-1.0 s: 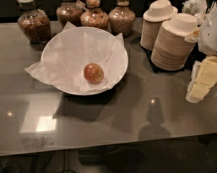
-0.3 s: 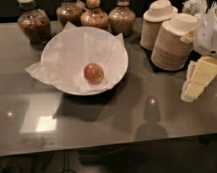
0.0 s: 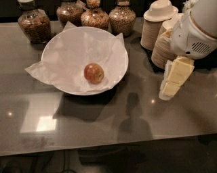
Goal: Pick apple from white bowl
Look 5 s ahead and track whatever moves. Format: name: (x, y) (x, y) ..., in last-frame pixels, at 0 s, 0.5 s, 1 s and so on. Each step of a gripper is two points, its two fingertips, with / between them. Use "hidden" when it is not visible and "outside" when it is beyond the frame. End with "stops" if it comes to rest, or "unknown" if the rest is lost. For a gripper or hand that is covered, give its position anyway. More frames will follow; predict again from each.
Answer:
robot gripper with yellow fingers: (163, 98)/(161, 37) (135, 92)/(129, 35) (119, 87)/(113, 35) (111, 83)/(106, 35) (102, 79)/(99, 35) (100, 77)/(97, 39) (98, 75)/(96, 43) (96, 78)/(93, 51) (93, 81)/(91, 59) (92, 83)/(89, 63) (92, 82)/(89, 62)

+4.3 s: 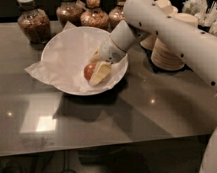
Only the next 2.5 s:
red apple: (94, 73) (94, 72) (94, 72) (94, 67) (98, 55) (101, 46)
robot gripper with yellow fingers: (92, 84)/(88, 63) (92, 83)/(89, 62) (92, 82)/(89, 62) (93, 77)/(89, 57) (97, 67)/(92, 43) (101, 59)/(95, 33)

